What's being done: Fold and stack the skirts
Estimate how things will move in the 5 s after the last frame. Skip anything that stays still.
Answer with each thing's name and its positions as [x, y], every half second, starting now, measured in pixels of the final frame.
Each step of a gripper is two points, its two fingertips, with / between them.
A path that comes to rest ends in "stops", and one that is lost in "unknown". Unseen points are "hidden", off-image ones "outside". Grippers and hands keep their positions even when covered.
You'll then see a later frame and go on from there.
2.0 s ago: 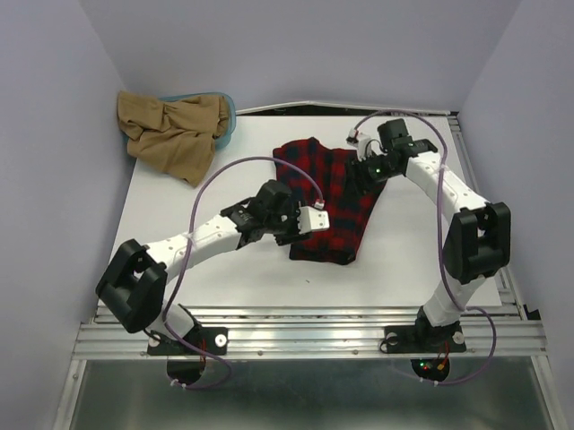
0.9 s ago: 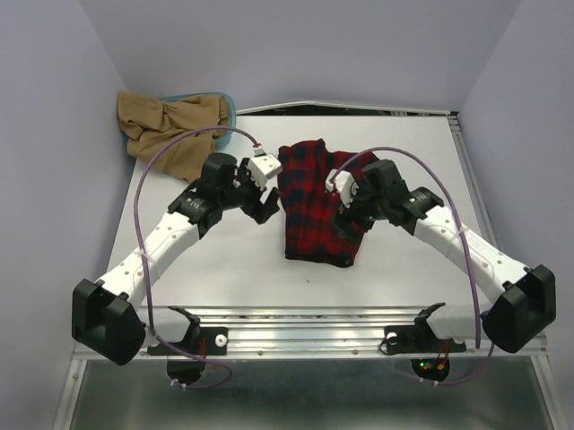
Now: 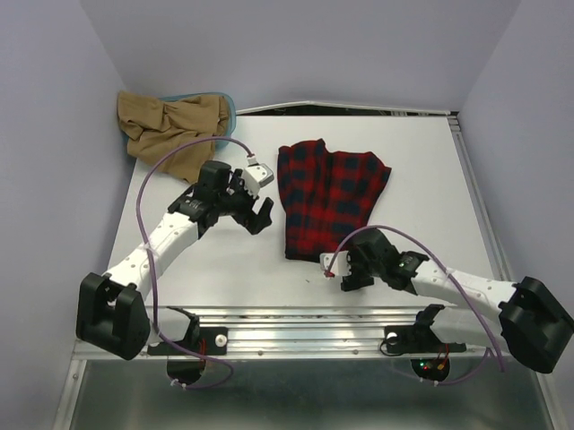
robot's left gripper: [254, 202]/[271, 222] [272, 239]/[276, 268] [299, 233]/[303, 261] [305, 235]/[309, 264] [301, 229]/[306, 257] [284, 224]/[294, 255] [281, 240]/[278, 267] [296, 238]/[289, 261] [314, 239]/[307, 262] [317, 237]/[313, 254] [322, 238]/[319, 253]
robot's right gripper: [352, 272]/[349, 243] [347, 250]/[347, 250] [343, 241]/[344, 241] [349, 240]/[349, 239] [350, 245]/[354, 229] [337, 246]/[345, 218] [323, 211]/[335, 197] [320, 229]/[331, 218] [317, 227]/[328, 217] stops

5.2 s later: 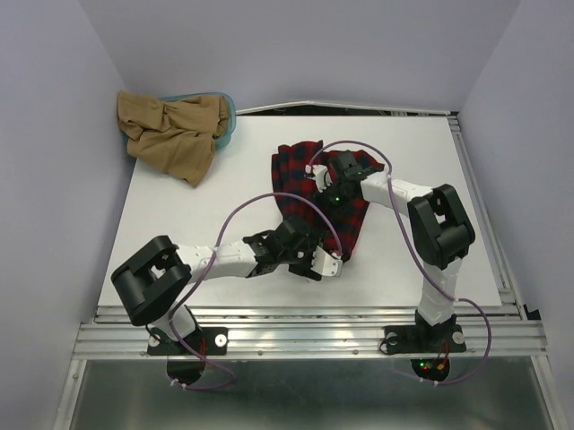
red plaid skirt: [325, 198] [324, 200] [321, 205] [318, 210] [315, 216] [309, 227] [304, 235] stops
robot's left gripper: [318, 235]/[313, 261] [300, 243]/[289, 269] [308, 233]/[303, 250] [301, 248]/[301, 248] [297, 262]/[297, 264] [303, 265]/[303, 267] [304, 233]/[304, 234] [303, 220]/[303, 222] [297, 202]/[301, 216] [279, 186]/[290, 206] [277, 211]/[290, 225]
robot's right gripper: [314, 227]/[324, 218] [313, 227]/[323, 218] [312, 227]/[321, 218] [311, 226]/[322, 217] [322, 180]/[339, 171] [313, 190]/[328, 183] [308, 218]/[313, 213] [307, 222]/[312, 217] [308, 223]/[313, 219] [309, 210]/[316, 205] [307, 200]/[312, 196]

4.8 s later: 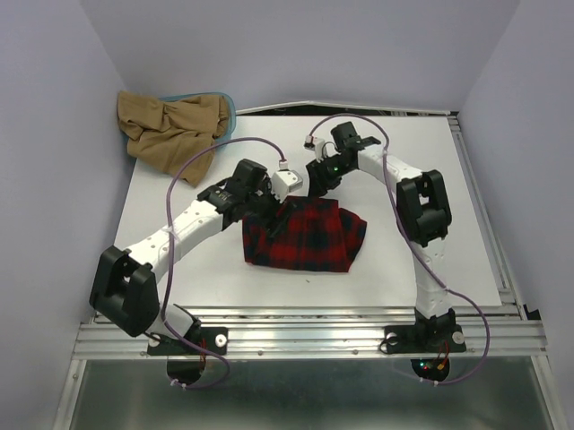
red plaid skirt: [302, 234] [302, 234] [302, 233] [303, 232] [301, 232] [301, 229] [302, 229] [310, 223] [326, 215] [333, 208] [366, 173]
robot's left gripper: [275, 214]/[288, 229] [275, 210]/[288, 221] [274, 213]/[288, 225] [287, 206]/[287, 206] [289, 208]/[289, 208] [291, 202]/[291, 202] [291, 202]/[291, 202] [284, 203]/[290, 204] [242, 145]/[270, 157] [206, 155]/[236, 167] [209, 160]/[238, 167]
robot's right gripper: [308, 199]/[315, 194] [305, 204]/[309, 202] [305, 208]/[308, 206] [303, 212]/[305, 211] [304, 212]/[306, 210] [343, 169]/[350, 166] [296, 229]/[301, 227] [335, 218]/[342, 217] [337, 203]/[359, 194] [320, 230]/[342, 216] [354, 183]/[379, 180]

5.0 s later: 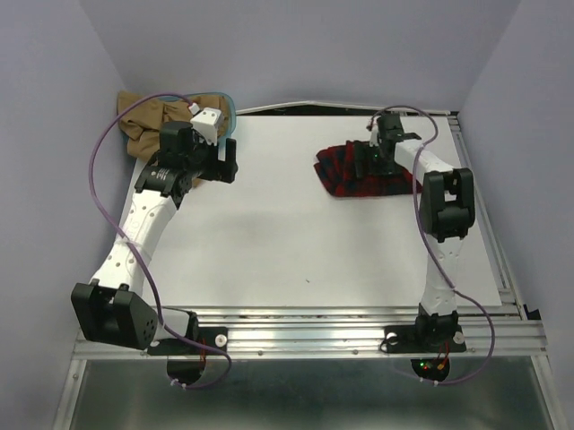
red plaid skirt: [368, 170] [408, 143] stops
brown skirt: [173, 133] [173, 133] [173, 133] [173, 133] [173, 133] [173, 134] [172, 135] [171, 131] [172, 120] [197, 105] [241, 141]
robot's left gripper: [209, 160]/[238, 168] [208, 162]/[237, 169] [203, 153]/[232, 160] [185, 108]/[216, 112] [188, 105]/[214, 107] [200, 115]/[223, 119] [201, 122]/[221, 127] [205, 124]/[205, 124] [167, 44]/[167, 44] outside [211, 31]/[211, 31]
robot's right gripper: [360, 179]/[384, 176] [396, 154]/[421, 153] [400, 132]/[426, 131] [405, 121]/[433, 116] [388, 188]/[413, 187] [386, 191]/[410, 191] [387, 192]/[411, 192] [387, 192]/[410, 193] [387, 186]/[411, 186] [386, 181]/[409, 181] [384, 173]/[404, 171]

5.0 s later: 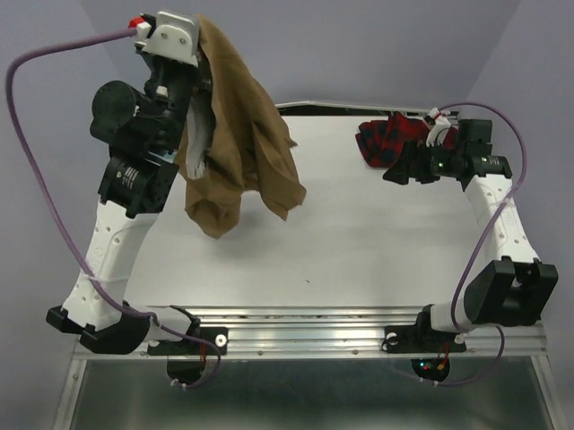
brown skirt: [238, 134] [289, 238] [291, 241] [294, 243] [296, 243] [300, 238] stops
robot's left gripper: [201, 20]/[201, 20] [300, 169]/[300, 169] [323, 191]/[323, 191] [339, 192]/[339, 192] [303, 168]/[315, 174] [246, 193]/[262, 216] [270, 230]/[277, 258] [283, 227]/[286, 251] [287, 213]/[287, 213] [259, 215]/[259, 215] [241, 186]/[249, 194]
robot's right gripper: [384, 175]/[405, 172] [377, 172]/[392, 162] [346, 203]/[355, 184] [331, 224]/[341, 201] [335, 205]/[335, 205] [334, 217]/[334, 217] [334, 210]/[334, 210] [335, 210]/[335, 210] [339, 210]/[339, 210] [349, 222]/[349, 222] [341, 222]/[353, 212]

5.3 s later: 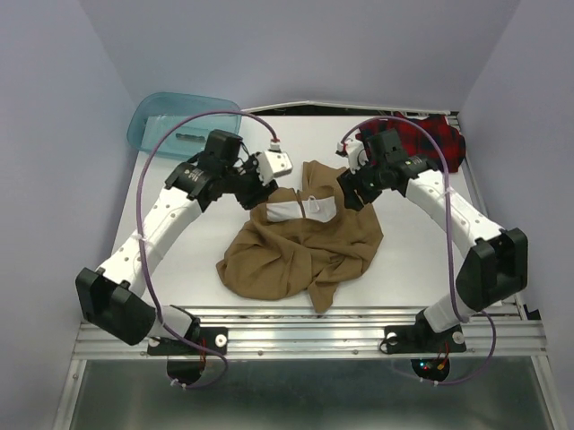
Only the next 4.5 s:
brown skirt: [302, 239] [302, 239] [302, 239] [302, 239] [298, 231] [294, 223] stops
robot's left gripper: [261, 184]/[267, 198] [270, 191]/[276, 203] [275, 194]/[287, 206] [259, 192]/[271, 201] [229, 181]/[240, 188] [243, 180]/[248, 189] [245, 194]/[255, 204] [260, 192]/[277, 197] [253, 186]/[271, 187] [252, 202]/[256, 202]
robot's right gripper: [344, 205]/[356, 194] [333, 198]/[343, 190] [341, 202]/[342, 202] [344, 202]/[344, 202] [356, 197]/[356, 197] [366, 188]/[366, 188] [361, 203]/[361, 203] [356, 214]/[356, 214] [355, 219]/[355, 219] [358, 218]/[358, 218]

